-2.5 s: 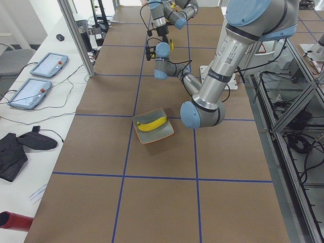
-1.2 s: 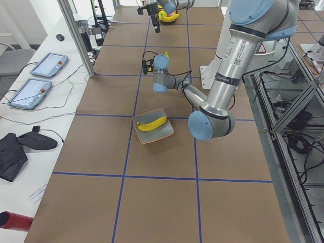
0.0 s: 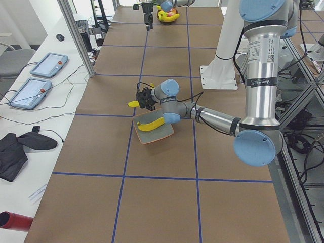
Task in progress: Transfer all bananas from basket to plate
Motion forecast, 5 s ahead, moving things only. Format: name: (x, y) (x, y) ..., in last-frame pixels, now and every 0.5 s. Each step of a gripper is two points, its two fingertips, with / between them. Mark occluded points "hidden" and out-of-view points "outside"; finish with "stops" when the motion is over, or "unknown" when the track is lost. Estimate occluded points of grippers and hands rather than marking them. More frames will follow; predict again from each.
yellow banana: (142, 100) (141, 108) (141, 115) (147, 122) (149, 123) stops
robot's left gripper: (143, 105)/(142, 100) (139, 115)/(138, 111) (139, 119)/(138, 114) (142, 123)/(140, 115) (145, 122)/(142, 109) (133, 122)/(132, 108) (125, 122)/(126, 107) (123, 117)/(124, 103) (122, 115)/(123, 100) stops
robot's right gripper: (148, 31)/(151, 30) (148, 32)/(151, 30) (147, 32)/(150, 30) (147, 32)/(150, 30) (146, 30)/(149, 28) (144, 26)/(146, 23) (153, 17)/(153, 12) (163, 13)/(163, 7) (171, 14)/(170, 9) (173, 15)/(173, 11) (175, 16)/(175, 12)

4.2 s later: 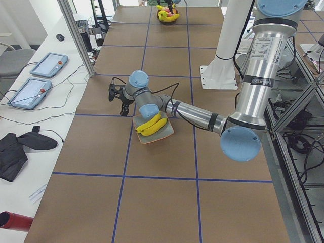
yellow banana: (169, 18) (169, 18) (169, 18) (169, 18) (169, 18) (169, 18) (169, 18) (169, 17) (169, 16) (163, 17) (152, 19)
robot's right gripper: (173, 15)/(172, 10) (174, 16)/(174, 12) (176, 17)/(176, 13) (176, 18)/(176, 15) (176, 19)/(176, 16) (176, 19)/(176, 16) (177, 20)/(176, 17) (176, 21)/(176, 19) (175, 20)/(175, 18) (175, 16)/(175, 15) (160, 16)/(159, 14)

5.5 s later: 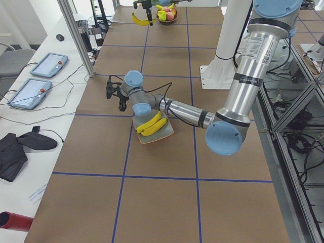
yellow banana: (142, 22) (145, 38) (150, 43) (154, 47) (156, 49) (158, 50) (159, 51) (160, 51) (161, 51) (161, 53) (160, 55)
robot's left gripper: (120, 107)/(120, 94) (128, 86)/(127, 72) (140, 72)/(138, 59) (149, 65)/(147, 52) (154, 62)/(152, 49) (157, 60)/(155, 47) (159, 59)/(157, 46) (160, 58)/(158, 46) (160, 56)/(159, 48) (162, 55)/(161, 49) (162, 56)/(161, 51)
robot's right gripper: (152, 27)/(152, 25) (155, 43)/(155, 41) (162, 49)/(162, 48) (165, 51)/(165, 50) (167, 52)/(166, 51) (169, 54)/(168, 53) (170, 55)/(170, 54) (172, 55)/(171, 54) (172, 55)/(172, 54) (172, 54)/(171, 53) (171, 52)/(170, 50)

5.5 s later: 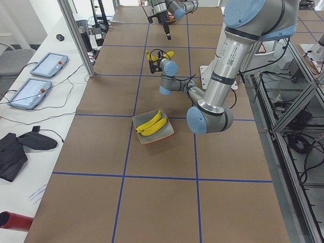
yellow banana: (159, 57) (149, 75) (138, 93) (137, 102) (138, 110) (141, 114) (145, 117) (149, 120) stops
robot's left gripper: (159, 62)/(158, 57) (150, 79)/(149, 73) (141, 98)/(139, 92) (142, 114)/(139, 108) (142, 117)/(140, 111) (142, 117)/(140, 111) (144, 118)/(141, 111) (145, 120)/(140, 109) (144, 119)/(139, 106) (137, 120)/(132, 105) (126, 126)/(125, 111)
robot's right gripper: (169, 40)/(169, 40) (160, 30)/(161, 30) (153, 26)/(155, 26) (152, 27)/(154, 26) (151, 28)/(154, 27) (152, 29)/(154, 28) (152, 30)/(154, 29) (152, 30)/(154, 29) (151, 29)/(153, 28) (148, 24)/(149, 22) (152, 19)/(151, 14)

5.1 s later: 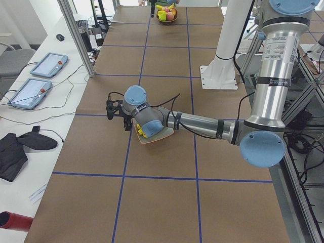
robot's right gripper: (152, 18)/(152, 13) (158, 6)/(157, 1) (162, 5)/outside (159, 5)/outside (159, 6)/outside (158, 7)/(158, 2) (159, 8)/(159, 3) (159, 9)/(158, 4) (159, 10)/(159, 5) stops

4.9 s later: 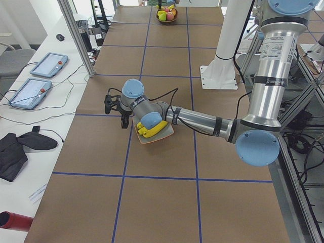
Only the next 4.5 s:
yellow banana: (163, 9) (163, 9) (163, 7) (164, 4) (163, 3) (155, 8) (147, 13) (142, 15) hidden hidden
robot's left gripper: (123, 125)/(123, 110) (123, 125)/(123, 110) (123, 125)/(123, 110) (123, 126)/(124, 110) (123, 125)/(124, 110) (123, 124)/(124, 109) (121, 118)/(122, 103) (122, 96)/(121, 81) (131, 73)/(128, 59) (147, 58)/(142, 45)
robot's right gripper: (160, 12)/(160, 6) (160, 12)/(160, 7) (159, 11)/(159, 9) (158, 10)/(158, 8) (158, 3)/(158, 1) outside (136, 5)/(136, 3) (131, 23)/(133, 22) (138, 36)/(140, 35) (146, 40)/(148, 39)

